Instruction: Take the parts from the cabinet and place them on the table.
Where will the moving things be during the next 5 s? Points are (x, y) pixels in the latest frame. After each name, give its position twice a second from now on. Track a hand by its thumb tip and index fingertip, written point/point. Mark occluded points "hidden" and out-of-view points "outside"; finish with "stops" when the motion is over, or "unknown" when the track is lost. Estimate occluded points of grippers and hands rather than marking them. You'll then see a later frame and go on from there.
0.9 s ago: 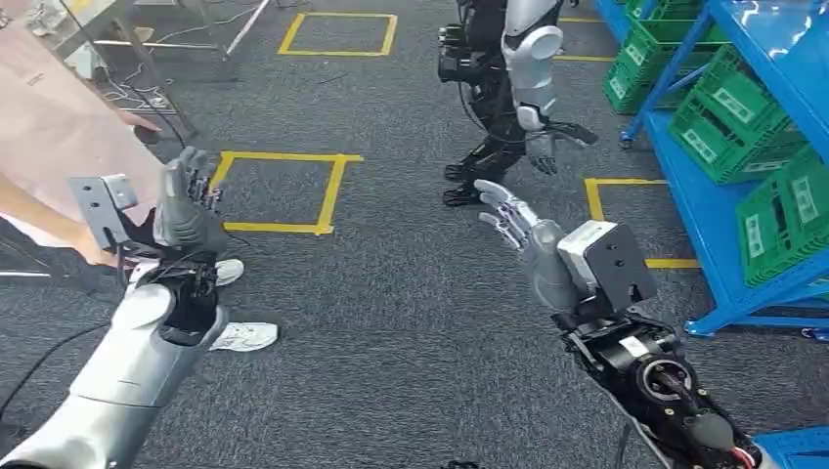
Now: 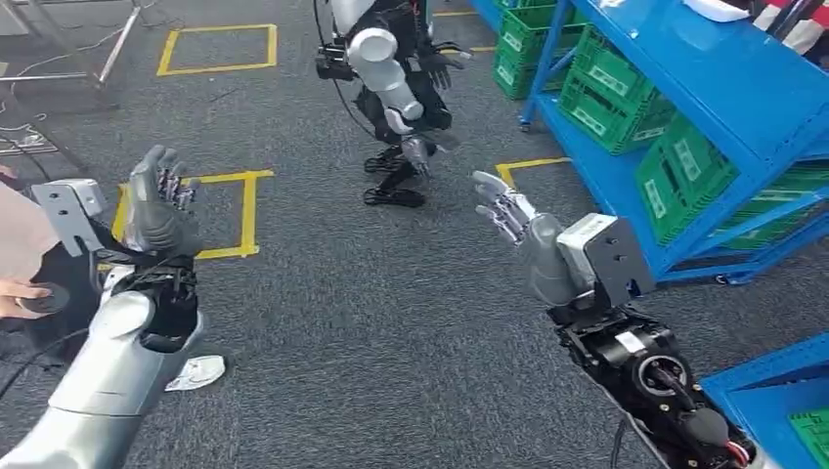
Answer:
left robot hand: (139, 170)/(159, 146) (122, 176)/(143, 152) (124, 175)/(145, 152) (129, 169)/(149, 147) (113, 171)/(133, 148) (121, 173)/(141, 150) (144, 167)/(163, 145) (146, 171)/(165, 149) (130, 182)/(148, 161) (148, 178)/(167, 159) (127, 175)/(145, 155)
right robot hand: (535, 220)/(474, 175) (527, 220)/(467, 175) (531, 222)/(471, 176) (533, 219)/(472, 175) (515, 213)/(453, 169) (515, 214)/(454, 170) (536, 217)/(476, 175) (536, 218)/(478, 176) (520, 216)/(462, 174) (533, 220)/(475, 178) (517, 217)/(460, 176)

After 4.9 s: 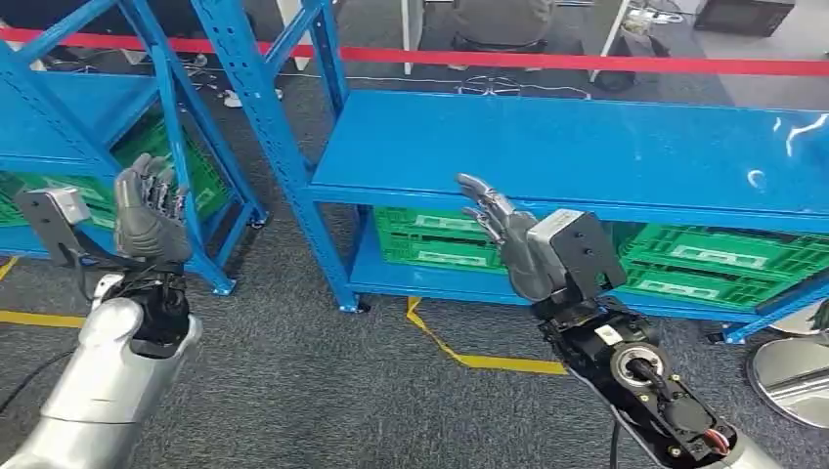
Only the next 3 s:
left robot hand: (126, 176)/(144, 155) (133, 172)/(151, 151) (140, 168)/(159, 146) (183, 163)/(202, 141) (153, 165)/(172, 143) (164, 172)/(183, 150) (164, 177)/(183, 155)
right robot hand: (514, 218)/(457, 176) (527, 215)/(470, 174) (540, 213)/(482, 171) (578, 215)/(521, 172) (558, 207)/(504, 168) (560, 210)/(505, 174) (555, 209)/(500, 175)

